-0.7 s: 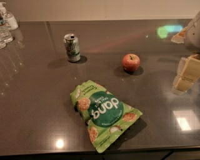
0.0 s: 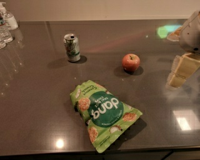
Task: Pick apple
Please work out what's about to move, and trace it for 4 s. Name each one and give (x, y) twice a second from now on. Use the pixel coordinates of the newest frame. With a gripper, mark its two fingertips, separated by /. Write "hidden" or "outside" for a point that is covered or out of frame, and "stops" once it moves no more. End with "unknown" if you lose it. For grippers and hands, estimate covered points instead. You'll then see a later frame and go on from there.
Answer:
red apple: (131, 62) (131, 62) (131, 62) (131, 62) (131, 62) (131, 62) (130, 60) (129, 57) (128, 53)
robot gripper: (170, 88)/(168, 38) (159, 84)/(159, 41) (147, 79)/(151, 43) (139, 78)/(143, 46) (134, 77)/(137, 48) (129, 77)/(132, 51) (127, 73)/(130, 50) (126, 68)/(129, 48) (126, 62)/(128, 46)

